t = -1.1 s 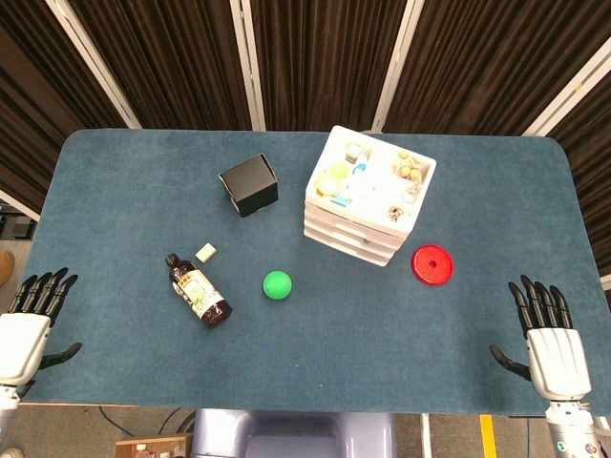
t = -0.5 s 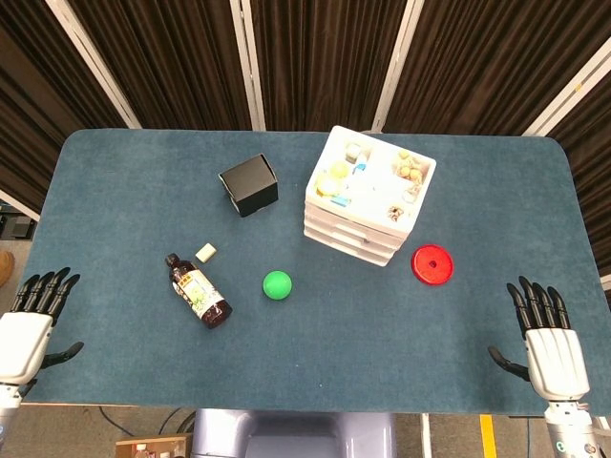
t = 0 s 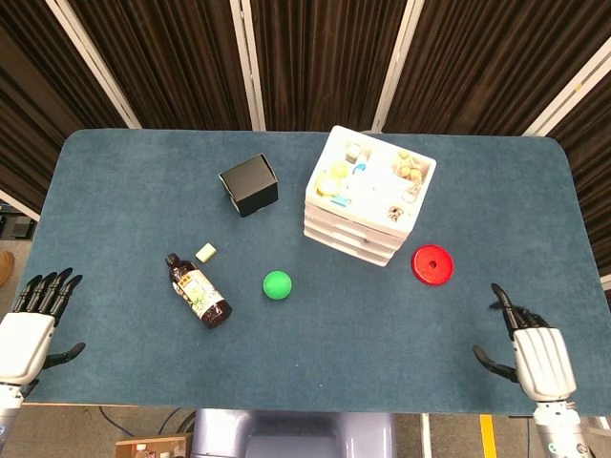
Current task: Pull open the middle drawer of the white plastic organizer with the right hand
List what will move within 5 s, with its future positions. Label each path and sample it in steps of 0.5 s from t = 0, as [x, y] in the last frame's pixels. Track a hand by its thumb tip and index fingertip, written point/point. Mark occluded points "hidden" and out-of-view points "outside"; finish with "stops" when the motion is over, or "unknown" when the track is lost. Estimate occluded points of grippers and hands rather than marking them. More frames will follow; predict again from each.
clear plastic drawer: [363, 209] [363, 209] [363, 209] [363, 209] [363, 209] [363, 209] [363, 209] [361, 209] [357, 210] [350, 218] [348, 221]
right robot hand: [474, 346]/[493, 284] [415, 334]/[415, 283] [345, 306]/[345, 264] [316, 281]/[321, 246] [321, 264]/[330, 235] [324, 263]/[335, 235] [328, 259]/[337, 234] [328, 257]/[332, 234] [324, 259]/[324, 238] [312, 276]/[316, 251] [308, 293]/[314, 260]

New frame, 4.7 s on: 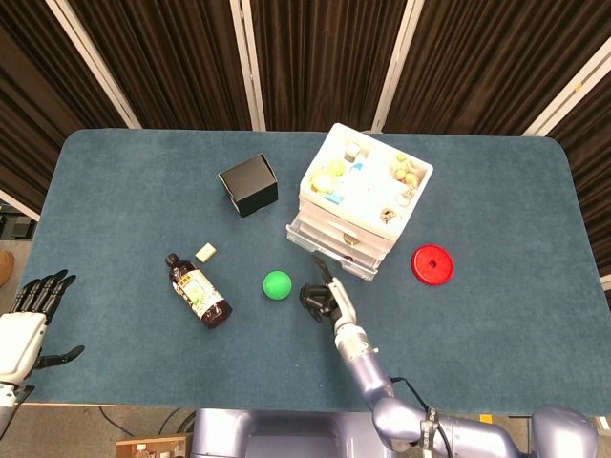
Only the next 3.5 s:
white plastic drawer organizer: [359, 198] [359, 198] [359, 198] [359, 200] [357, 206] [355, 212] stops
clear plastic drawer: [348, 221] [348, 221] [348, 221] [348, 223] [343, 235] [337, 247] stops
right robot hand: [306, 285]/[313, 257] [309, 298]/[314, 262] [344, 294]/[345, 253] [365, 287]/[361, 260] [360, 298]/[353, 278] [351, 312]/[345, 288] [365, 317]/[371, 265] [418, 316]/[430, 261]

